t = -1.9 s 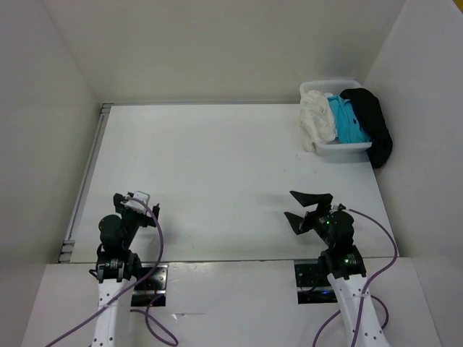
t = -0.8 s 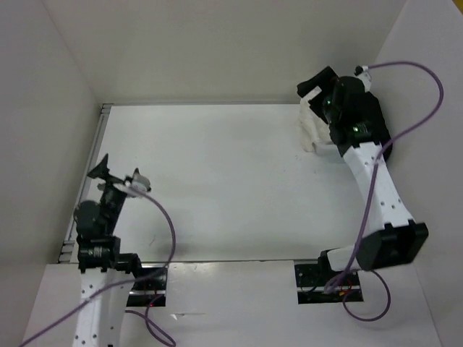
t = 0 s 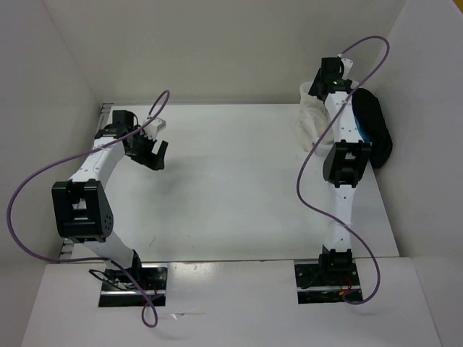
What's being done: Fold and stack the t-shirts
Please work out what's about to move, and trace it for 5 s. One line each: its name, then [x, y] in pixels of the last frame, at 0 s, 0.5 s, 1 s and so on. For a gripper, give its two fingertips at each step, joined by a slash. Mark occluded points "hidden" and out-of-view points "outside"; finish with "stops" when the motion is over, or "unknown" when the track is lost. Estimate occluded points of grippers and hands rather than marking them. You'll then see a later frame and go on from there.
white t-shirt: [315, 120] [315, 121] [316, 121] [287, 125] [251, 130] [186, 188] [184, 190] [184, 190] [189, 191] [205, 189] [205, 189]
robot's left gripper: [146, 158]/[164, 167] [152, 155]/[169, 165] [151, 154]/[168, 165] [145, 146]/[164, 159] [118, 136]/[144, 145] [115, 142]/[138, 157] [115, 193]/[130, 213] [119, 201]/[129, 223] [134, 182]/[145, 203] [160, 189]/[166, 211] [140, 204]/[146, 222]
robot's right gripper: [317, 94]/[334, 101] [314, 109]/[324, 115] [322, 106]/[322, 106] [358, 33]/[358, 33] [249, 41]/[249, 41] [260, 85]/[286, 87] [205, 191]/[221, 185] [212, 190]/[229, 188] [255, 178]/[255, 178] [267, 167]/[286, 173] [269, 181]/[287, 187]

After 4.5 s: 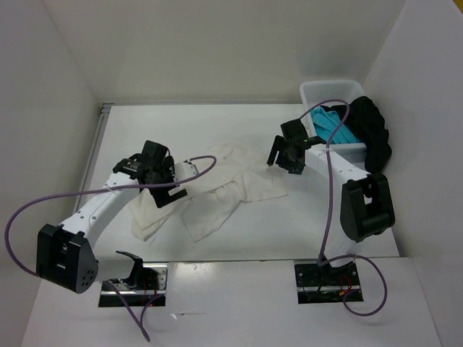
white t-shirt: [205, 189] [205, 189] [205, 189] [205, 189] [205, 189] [202, 188] [199, 186] [225, 124] [222, 139] [210, 161] [203, 169]
robot's left gripper: [161, 180]/[170, 201] [142, 204]/[147, 224] [143, 211]/[150, 229] [142, 220]/[144, 224] [144, 218]/[144, 218] [145, 206]/[145, 206] [127, 171]/[127, 171] [71, 89]/[71, 89] [46, 64]/[46, 64] [118, 105]/[118, 105] [127, 135]/[127, 135]
robot's right gripper: [270, 165]/[288, 171] [269, 180]/[287, 186] [267, 182]/[286, 188] [267, 183]/[285, 189] [266, 185]/[284, 191] [274, 186]/[294, 193] [286, 173]/[286, 173] [366, 52]/[366, 52] [385, 54]/[385, 54] [287, 68]/[287, 68] [272, 102]/[272, 102]

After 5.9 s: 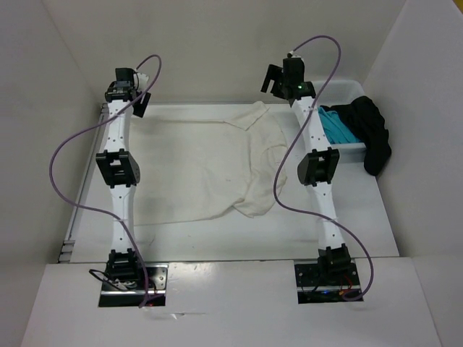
robot's left gripper: [121, 107]/[138, 114] [104, 132]/[126, 143] [114, 208]/[133, 220] [107, 204]/[126, 216] [106, 195]/[125, 207] [104, 195]/[123, 208] [111, 199]/[126, 217] [110, 207]/[121, 226] [115, 215]/[118, 219] [119, 213]/[119, 213] [115, 213]/[115, 213]
robot's right gripper: [262, 89]/[281, 95] [276, 136]/[301, 141] [256, 200]/[276, 206] [261, 206]/[261, 206] [249, 157]/[253, 158] [252, 148]/[269, 151] [262, 191]/[279, 194] [250, 186]/[266, 187] [248, 181]/[262, 182] [254, 182]/[254, 182] [258, 223]/[258, 223]

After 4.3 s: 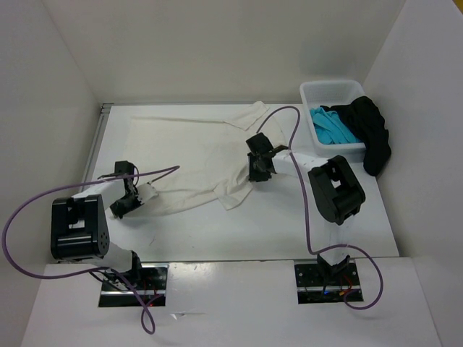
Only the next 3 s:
white t-shirt: [198, 160] [200, 164] [203, 168] [205, 165] [206, 157] [206, 154] [206, 153]
robot's left gripper: [117, 216]/[117, 216] [116, 203]/[116, 203] [115, 216]/[115, 216] [120, 188]/[120, 188] [123, 183]/[123, 183] [123, 182]/[123, 182] [118, 170]/[127, 175]
robot's right gripper: [251, 180]/[255, 180] [262, 195]/[262, 195] [267, 228]/[267, 228] [272, 181]/[272, 181] [276, 162]/[276, 162] [273, 153]/[273, 153] [271, 146]/[271, 146]

